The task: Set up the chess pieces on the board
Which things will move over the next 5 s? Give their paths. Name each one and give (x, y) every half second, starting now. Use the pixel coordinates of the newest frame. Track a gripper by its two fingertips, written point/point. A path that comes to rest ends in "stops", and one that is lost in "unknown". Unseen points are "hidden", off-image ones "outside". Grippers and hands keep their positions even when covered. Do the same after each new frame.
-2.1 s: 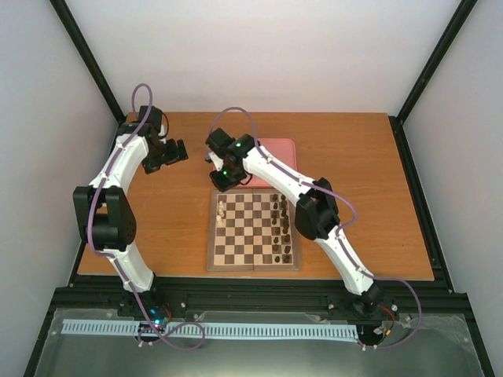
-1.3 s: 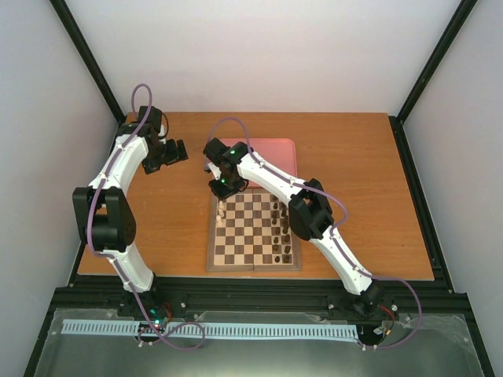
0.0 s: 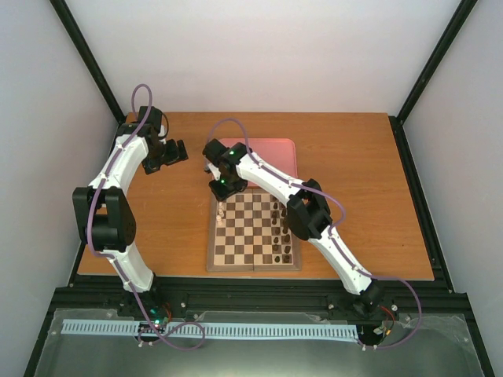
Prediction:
robot's left gripper: (161, 170)/(186, 159) (161, 170)/(186, 159) (161, 169)/(186, 157) (161, 167)/(186, 156) (160, 167)/(185, 156) (160, 167)/(185, 156) (160, 167)/(185, 156) (159, 167)/(185, 156) (158, 163)/(184, 154) stops
robot's right gripper: (218, 200)/(226, 196) (216, 188)/(226, 183) (255, 151)/(266, 148) (255, 171)/(265, 168) (255, 177)/(265, 175) (257, 179)/(263, 177) (260, 176)/(264, 175) (238, 167)/(243, 165) (215, 198)/(219, 195) (219, 222)/(223, 219) (217, 226)/(221, 223)

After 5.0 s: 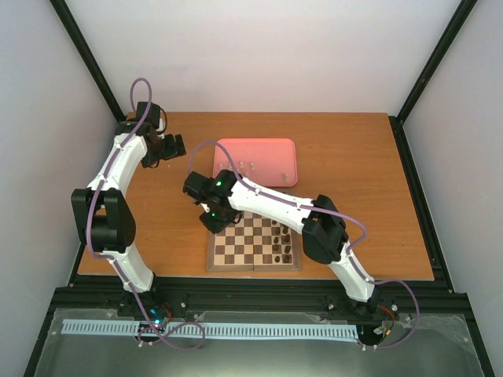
robot's right gripper: (217, 227)/(221, 224) (218, 232)/(222, 229) (219, 234)/(222, 231) (218, 233)/(221, 229) (219, 234)/(223, 230) (218, 234)/(224, 229) (218, 233)/(223, 228) (215, 235)/(225, 225) (210, 210)/(225, 198) (251, 158)/(265, 153) (282, 172)/(294, 169)

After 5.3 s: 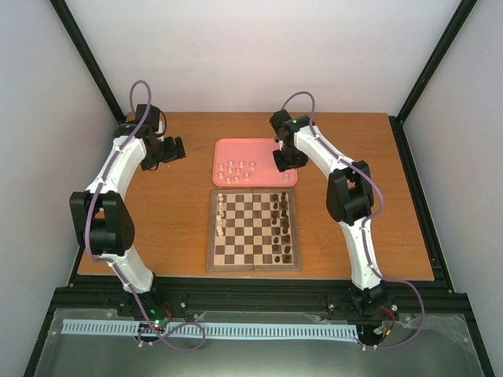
robot's right gripper: (283, 171)/(295, 168) (282, 177)/(291, 174) (285, 178)/(289, 177) (272, 159)/(276, 158) (224, 205)/(227, 203) (213, 233)/(217, 230) (215, 240)/(218, 237) stops

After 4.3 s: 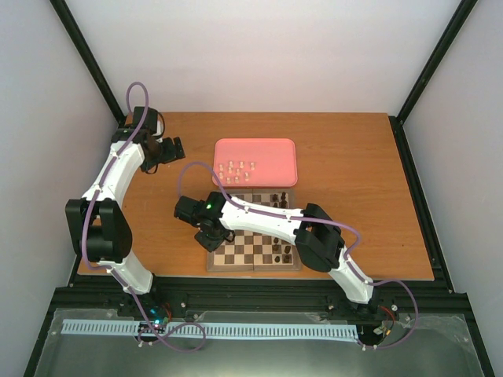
robot's right gripper: (214, 241)/(217, 239) (215, 242)/(218, 239) (216, 243)/(218, 240) (217, 243)/(219, 240) (217, 242)/(220, 239) (218, 242)/(220, 239) (220, 241)/(222, 238) (218, 243)/(223, 236) (213, 241)/(223, 230) (207, 212)/(221, 199) (247, 155)/(259, 152)

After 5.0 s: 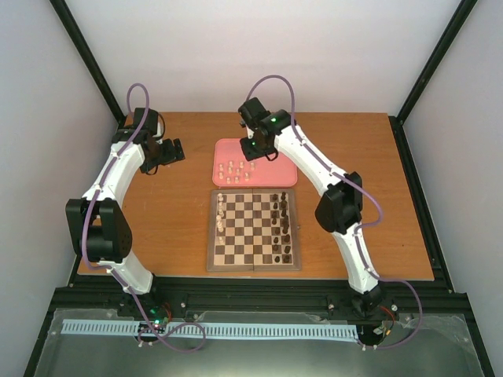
robot's right gripper: (247, 156)/(259, 152) (249, 159)/(258, 156) (247, 166)/(256, 163) (247, 157)/(257, 154) (240, 174)/(248, 171) (243, 178)/(251, 175) (245, 176)/(247, 176) (248, 160)/(250, 159) (222, 211)/(224, 210) (217, 243)/(219, 241) (215, 250)/(216, 248)

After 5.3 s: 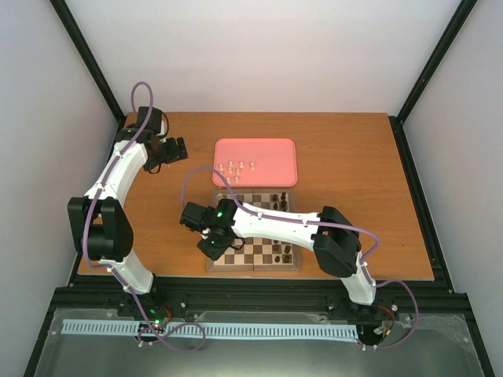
robot's right gripper: (215, 249)/(216, 247) (217, 248)/(219, 246) (218, 249)/(220, 247) (219, 247)/(220, 245) (217, 249)/(220, 245) (216, 250)/(223, 242) (213, 240)/(221, 231) (232, 226)/(238, 222) (231, 239)/(237, 236) stops

